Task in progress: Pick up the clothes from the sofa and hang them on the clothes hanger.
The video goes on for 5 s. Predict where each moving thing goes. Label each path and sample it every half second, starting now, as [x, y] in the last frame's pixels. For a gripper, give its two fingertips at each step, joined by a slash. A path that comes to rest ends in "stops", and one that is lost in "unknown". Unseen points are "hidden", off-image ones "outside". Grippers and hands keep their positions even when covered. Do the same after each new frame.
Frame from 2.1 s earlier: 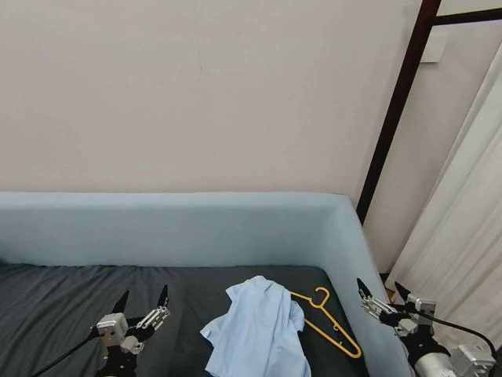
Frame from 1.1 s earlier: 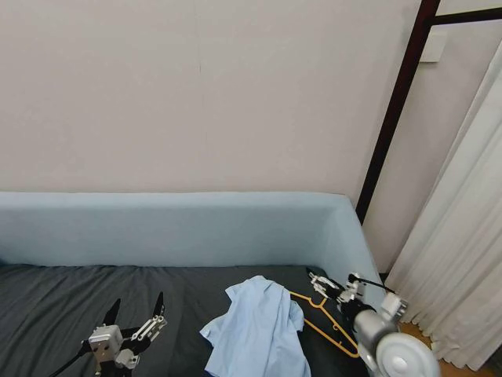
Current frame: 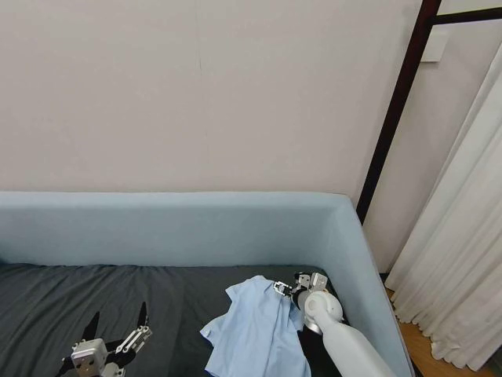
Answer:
light blue shirt: [256, 333] [256, 333] [259, 309] [262, 286] [260, 291] [254, 330] [252, 334] [250, 334] [250, 334] [250, 334] [249, 326]
robot's right gripper: [297, 293]/[277, 284] [286, 294]/[277, 290] [281, 288]/[281, 288] [273, 251]/[273, 251] [261, 262]/[261, 262] [258, 375]/outside [254, 349]/[249, 366] [269, 286]/[247, 283] [269, 288]/[246, 289] [266, 293]/[255, 294] [259, 291]/[259, 291]

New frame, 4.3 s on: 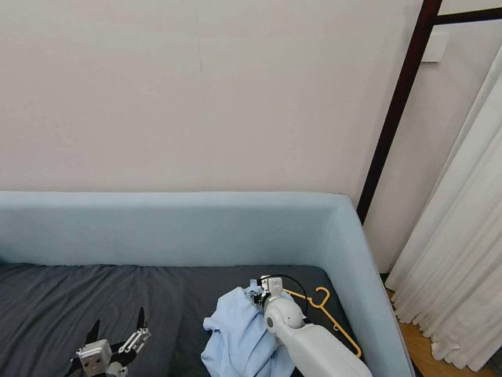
light blue shirt: [250, 334] [250, 334] [246, 315] [239, 302] [226, 300] [224, 319] [245, 330] stops
robot's left gripper: [98, 323]/[139, 310] [100, 323]/[140, 310] [103, 321]/[142, 310] [108, 318]/[145, 307] [105, 321]/[143, 309] [110, 322]/[147, 311] [118, 320]/[154, 310] [116, 320]/[152, 310] [106, 324]/[144, 313] stops
robot's right gripper: [269, 290]/[253, 291] [262, 299]/[259, 300] [250, 257]/[250, 257] [234, 169]/[234, 170] [213, 77]/[213, 77] [255, 285]/[255, 285] [321, 348]/[316, 351] [302, 310]/[282, 313] [297, 290]/[274, 293] [295, 297]/[283, 300] [286, 301]/[285, 301]

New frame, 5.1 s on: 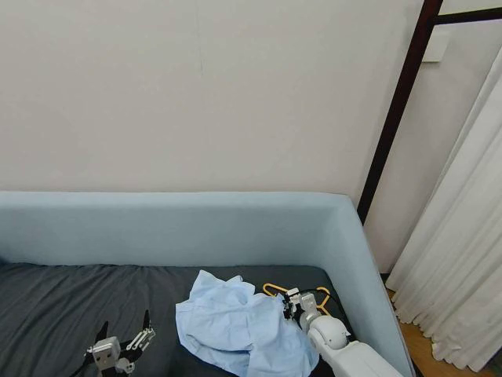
light blue shirt: [246, 330] [245, 320] [235, 326] [235, 330] [236, 331] [236, 331] [236, 331] [236, 331] [235, 331] [239, 327] [238, 332]
robot's left gripper: [107, 324]/[144, 312] [114, 314]/[149, 304] [129, 306]/[162, 297] [131, 306]/[163, 298] [125, 306]/[159, 298] [128, 305]/[161, 297] [121, 308]/[155, 300] [123, 308]/[156, 300] [123, 308]/[157, 299] [136, 284]/[167, 283] [180, 266]/[196, 294]
robot's right gripper: [285, 300]/[285, 300] [278, 262]/[278, 262] [283, 328]/[283, 328] outside outside [300, 340]/[286, 367] [300, 326]/[277, 326] [296, 338]/[286, 337] [282, 340]/[282, 340] [272, 299]/[272, 299] [255, 311]/[255, 311]

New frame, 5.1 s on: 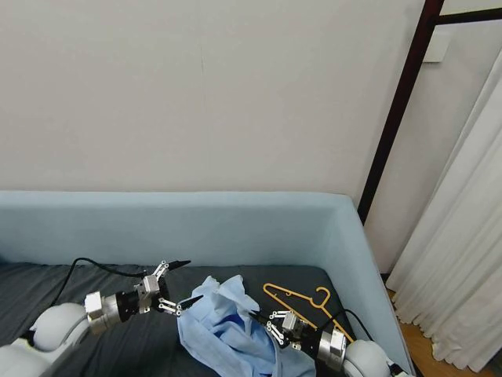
light blue shirt: [238, 334] [238, 334] [237, 334] [237, 334] [237, 334] [235, 334] [236, 333] [236, 332] [236, 332] [241, 311] [246, 258]
robot's left gripper: [190, 264]/[201, 295] [211, 275]/[207, 307] [225, 282]/[222, 298] [225, 290]/[225, 291] [227, 290]/[227, 290] [227, 284]/[227, 285] [225, 277]/[225, 277] [224, 276]/[224, 276] [222, 274]/[222, 274] [219, 243]/[219, 243] [186, 176]/[186, 176]
robot's right gripper: [252, 313]/[252, 313] [252, 310]/[252, 310] [252, 308]/[252, 308] [254, 308]/[254, 309] [262, 291]/[257, 297] [291, 321]/[268, 329] [286, 375]/outside outside outside [282, 335]/[282, 335] [307, 211]/[307, 211]

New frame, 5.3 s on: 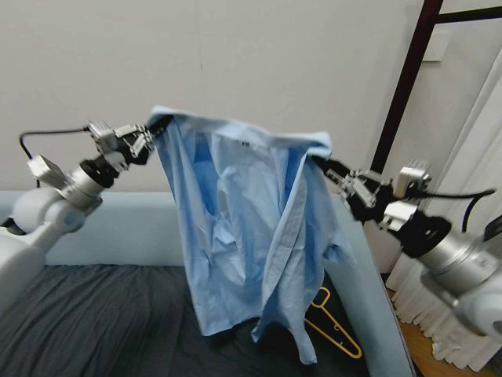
light blue shirt: [249, 223] [250, 257] [251, 294] [252, 334] [250, 332] [243, 334] [241, 334] [241, 334] [241, 334] [238, 332] [234, 330]
orange plastic hanger: [315, 316] [315, 316] [315, 316] [315, 316] [315, 316] [315, 316] [315, 316] [315, 316] [315, 316] [310, 305] [302, 287]
robot's left gripper: [169, 117]/[169, 117] [127, 48]/[127, 48] [193, 189]/[193, 189] [211, 267]/[212, 267] [204, 264]/[204, 264] [203, 263]/[204, 263] [203, 262]/[203, 262] [204, 261]/[204, 261] [205, 260]/[205, 260] [205, 259]/[205, 259] [201, 255]/[201, 255]
robot's right gripper: [317, 160]/[317, 160] [352, 95]/[352, 95] [318, 200]/[318, 200] [280, 292]/[280, 292] [292, 284]/[287, 287] [335, 304]/[317, 311] [336, 303]/[316, 313] [333, 312]/[320, 319] [335, 315]/[325, 318] [334, 319]/[333, 320] [334, 285]/[333, 286]

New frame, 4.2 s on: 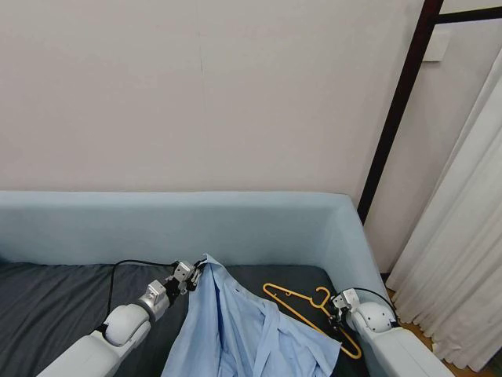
light blue shirt: [241, 334] [237, 332] [232, 329] [231, 328] [231, 327] [231, 325] [232, 328] [234, 329] [235, 325] [237, 321] [239, 320]
orange plastic hanger: [315, 316] [307, 298] [298, 280] [292, 278] [288, 288] [283, 298] [276, 293] [268, 284] [264, 277] [260, 270] [261, 267]
robot's left gripper: [206, 260]/[206, 260] [205, 257]/[205, 257] [197, 252]/[197, 252] [199, 243]/[199, 243] [203, 241]/[203, 241] [203, 241]/[203, 241] [217, 244]/[217, 244] [232, 258]/[233, 258] [249, 269]/[249, 270] [263, 286]/[263, 286] [248, 278]/[248, 278]
robot's right gripper: [334, 317]/[330, 319] [336, 314]/[335, 315] [330, 269]/[329, 270] [312, 311]/[311, 313] [300, 317]/[299, 318] [308, 305]/[307, 306] [295, 299]/[294, 300] [291, 290]/[290, 291] [290, 287]/[289, 288] [287, 271]/[286, 272] [295, 264]/[293, 264]

